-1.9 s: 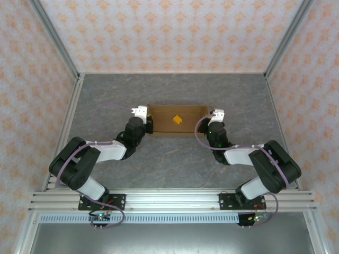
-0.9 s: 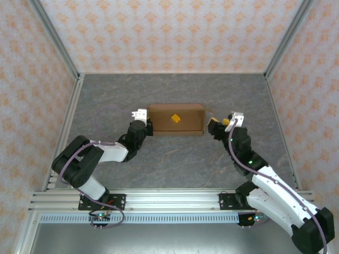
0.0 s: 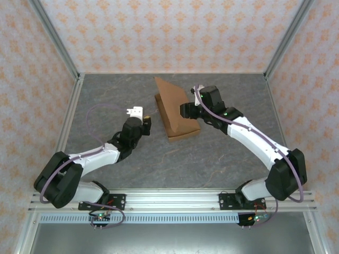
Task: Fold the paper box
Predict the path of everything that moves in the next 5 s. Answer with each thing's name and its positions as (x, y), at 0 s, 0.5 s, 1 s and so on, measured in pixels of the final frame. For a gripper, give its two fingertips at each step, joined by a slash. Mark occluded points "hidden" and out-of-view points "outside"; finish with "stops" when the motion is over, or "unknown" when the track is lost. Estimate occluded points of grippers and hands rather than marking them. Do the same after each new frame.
brown cardboard box: (176, 112) (176, 112) (177, 112) (178, 113) (178, 113) (179, 115) (181, 118) (183, 120) stops
robot's left gripper: (141, 117)/(147, 117) (154, 132)/(159, 132) (165, 134)/(170, 134) (164, 133)/(169, 134) (157, 135)/(162, 135) (131, 127)/(138, 125) (127, 110)/(136, 107) (146, 99)/(156, 99) (156, 103)/(165, 104) (161, 106)/(169, 107) (153, 118)/(162, 118)
robot's right gripper: (182, 108)/(192, 107) (182, 110)/(192, 108) (183, 111)/(193, 109) (168, 109)/(177, 105) (168, 115)/(174, 112) (171, 122)/(177, 119) (178, 133)/(183, 128) (178, 138)/(185, 132) (201, 128)/(213, 128) (204, 128)/(215, 132) (202, 120)/(211, 122)

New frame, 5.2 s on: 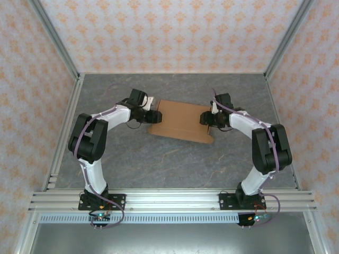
brown cardboard box: (182, 121) (178, 122) (174, 122) (174, 122) (174, 121) (172, 120) (171, 120) (170, 119) (170, 119) (171, 120) (172, 121)
robot's left gripper: (152, 119)/(161, 119) (149, 124)/(159, 124) (135, 118)/(149, 117) (149, 97)/(162, 100) (159, 103)/(170, 107) (157, 110)/(167, 113) (156, 111)/(163, 113) (154, 111)/(161, 112) (155, 112)/(160, 113) (156, 115)/(160, 115) (158, 117)/(161, 116)
robot's right gripper: (202, 121)/(211, 122) (201, 117)/(210, 118) (205, 116)/(216, 118) (181, 143)/(191, 146) (180, 136)/(187, 139) (186, 129)/(191, 132) (185, 128)/(187, 130) (187, 123)/(187, 123) (188, 123)/(188, 123) (189, 121)/(189, 121) (190, 119)/(190, 119)

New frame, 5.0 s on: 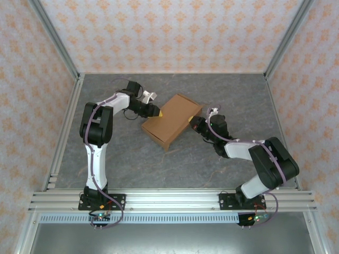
robot's left gripper: (158, 117)/(161, 116) (160, 120)/(162, 119) (161, 121)/(163, 120) (163, 123)/(165, 121) (164, 126)/(167, 124) (164, 126)/(167, 125) (163, 126)/(168, 124) (146, 115)/(156, 115) (152, 119)/(168, 125) (156, 123)/(172, 130) (160, 123)/(172, 128)
robot's right gripper: (190, 119)/(190, 119) (190, 115)/(190, 115) (190, 112)/(190, 112) (189, 107)/(189, 107) (183, 102)/(183, 102) stops

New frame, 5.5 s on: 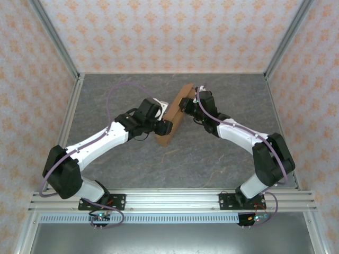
brown cardboard box: (175, 115) (173, 111) (172, 110) (171, 110) (171, 110) (171, 110) (168, 109) stops
robot's left gripper: (161, 122)/(170, 126) (158, 118)/(166, 121) (157, 118)/(165, 120) (156, 118)/(165, 120) (156, 117)/(164, 120) (155, 117)/(164, 120) (154, 117)/(165, 121) (156, 117)/(164, 119) stops
robot's right gripper: (181, 102)/(182, 102) (181, 101)/(185, 103) (189, 82)/(199, 85) (188, 84)/(196, 83) (183, 88)/(189, 87) (183, 89)/(187, 89) (183, 89)/(187, 89) (182, 88)/(187, 88) (185, 83)/(191, 82) (181, 78)/(186, 73) (179, 78)/(182, 72)

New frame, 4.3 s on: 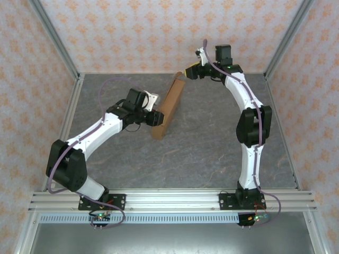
brown cardboard box: (168, 108) (167, 107) (167, 107) (167, 107) (167, 106) (167, 106) (165, 105) (164, 104) stops
robot's left gripper: (156, 117)/(162, 119) (156, 116)/(162, 118) (156, 117)/(162, 118) (156, 117)/(162, 118) (156, 117)/(162, 118) (155, 116)/(161, 118) (155, 116)/(161, 117) (152, 115)/(159, 116) (150, 115)/(159, 116) (151, 113)/(157, 114) (149, 113)/(155, 113)
robot's right gripper: (184, 72)/(190, 68) (179, 80)/(183, 75) (178, 79)/(180, 73) (177, 79)/(178, 74) (178, 78)/(178, 77) (177, 78)/(177, 78) (173, 76)/(173, 76) (174, 76)/(174, 76) (172, 75)/(172, 75) (175, 80)/(179, 78) (177, 82)/(187, 83)

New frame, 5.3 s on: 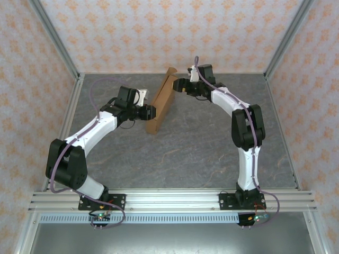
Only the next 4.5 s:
robot's left gripper: (149, 112)/(155, 113) (149, 112)/(155, 112) (148, 112)/(156, 113) (148, 113)/(157, 113) (145, 114)/(156, 114) (143, 115)/(157, 115) (145, 114)/(161, 117) (146, 115)/(159, 118) (147, 115)/(157, 118) (147, 117)/(156, 121)
robot's right gripper: (172, 87)/(182, 89) (163, 91)/(171, 94) (161, 91)/(169, 94) (159, 91)/(167, 94) (159, 92)/(165, 94) (158, 92)/(165, 94) (158, 92)/(165, 94) (158, 92)/(165, 94) (158, 92)/(167, 94) (186, 84)/(197, 87)

